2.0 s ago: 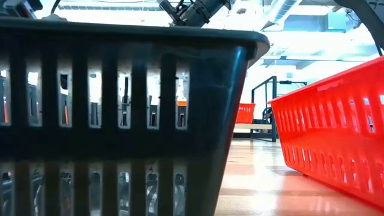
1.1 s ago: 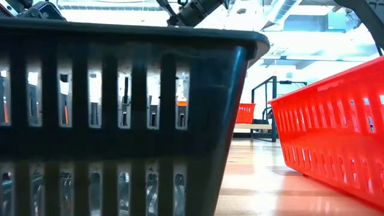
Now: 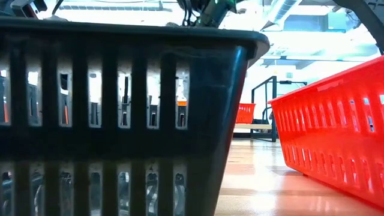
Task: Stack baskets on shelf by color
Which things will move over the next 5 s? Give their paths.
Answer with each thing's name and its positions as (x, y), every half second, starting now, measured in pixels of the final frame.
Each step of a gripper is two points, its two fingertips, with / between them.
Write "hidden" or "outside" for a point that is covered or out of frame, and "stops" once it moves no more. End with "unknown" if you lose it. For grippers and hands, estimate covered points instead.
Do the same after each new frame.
left gripper: (60, 91)/(70, 89) (60, 91)/(70, 89) (60, 91)/(70, 89) (60, 91)/(70, 89) (60, 91)/(70, 89) (60, 91)/(70, 89) (51, 89)/(62, 86) (39, 82)/(53, 80) (65, 73)/(80, 72) (92, 72)/(107, 72) (108, 75)/(131, 77)
right gripper: (190, 71)/(203, 72) (193, 87)/(208, 88) (193, 88)/(208, 89) (195, 97)/(207, 97) (196, 99)/(205, 100) (195, 96)/(204, 96) (196, 77)/(208, 78) (205, 47)/(215, 49) (224, 21)/(230, 21) outside outside

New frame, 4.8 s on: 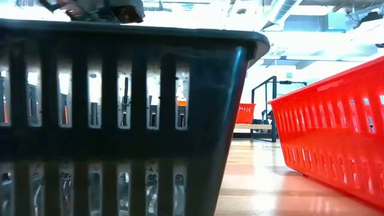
black slotted plastic basket: hidden hidden (141, 124) (141, 124) (141, 124) (145, 115) (162, 85) (166, 61) (149, 56) stops
left gripper: (105, 73)/(124, 73) (114, 79)/(144, 84) (121, 88)/(156, 92) (121, 96)/(158, 96) (119, 106)/(147, 105) (125, 107)/(139, 106) (147, 80)/(156, 79) (156, 57)/(161, 57) (141, 49)/(146, 49) (142, 46)/(147, 46) (144, 48)/(149, 48)

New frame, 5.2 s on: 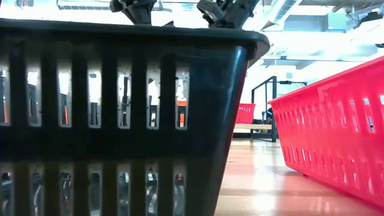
red slotted plastic basket: (216, 113) (216, 113) (216, 113) (217, 113) (218, 113) (221, 113) (223, 113) (228, 113) stops
black slotted plastic basket: (151, 55) (161, 67) (163, 73) (164, 75) (164, 76) (165, 78) (165, 81) (166, 85) (161, 88) (158, 89) (155, 95)
left gripper: (144, 48)/(149, 48) (148, 64)/(153, 64) (150, 76)/(155, 76) (150, 77)/(155, 77) (151, 79)/(155, 79) (154, 81)/(158, 81) (159, 83)/(164, 83) (164, 84)/(169, 84) (161, 87)/(166, 87) (160, 89)/(164, 89) (158, 95)/(164, 95)
right gripper: (209, 55)/(220, 59) (213, 78)/(225, 80) (216, 98)/(228, 99) (218, 101)/(230, 101) (221, 103)/(232, 104) (224, 79)/(233, 80) (227, 37)/(232, 39) (230, 28)/(234, 29) stops

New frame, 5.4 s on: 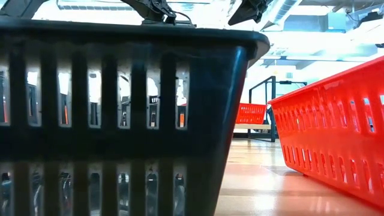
left gripper: (156, 100)/(163, 100) (154, 101)/(169, 101) (166, 65)/(183, 65) outside outside outside (164, 8)/(170, 8) stops
right gripper: (227, 23)/(231, 26) (227, 23)/(231, 26) (230, 36)/(236, 38) (221, 62)/(230, 64) (213, 82)/(224, 84) (206, 93)/(218, 95) (199, 104)/(211, 106) (196, 108)/(207, 109) (191, 107)/(200, 108) (184, 98)/(191, 99) (186, 95)/(193, 96)

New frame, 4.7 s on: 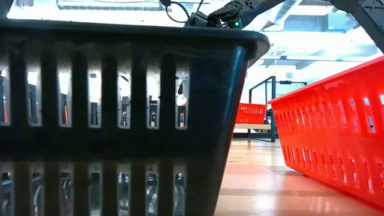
right gripper: (180, 94)/(187, 95) (190, 96)/(196, 97) (190, 97)/(196, 98) (190, 97)/(196, 98) (190, 97)/(196, 99) (190, 98)/(196, 99) (189, 98)/(195, 99) (189, 97)/(195, 99) (189, 100)/(195, 101) (189, 106)/(196, 107) (194, 111)/(204, 112)

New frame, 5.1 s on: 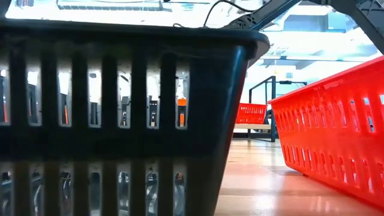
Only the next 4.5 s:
right gripper: (196, 112)/(205, 113) (208, 116)/(217, 117) (204, 113)/(214, 114) (206, 121)/(216, 122) (204, 118)/(214, 120) (200, 116)/(210, 118) (205, 119)/(215, 121) (208, 120)/(217, 121) (216, 105)/(226, 106) (235, 101)/(243, 102)

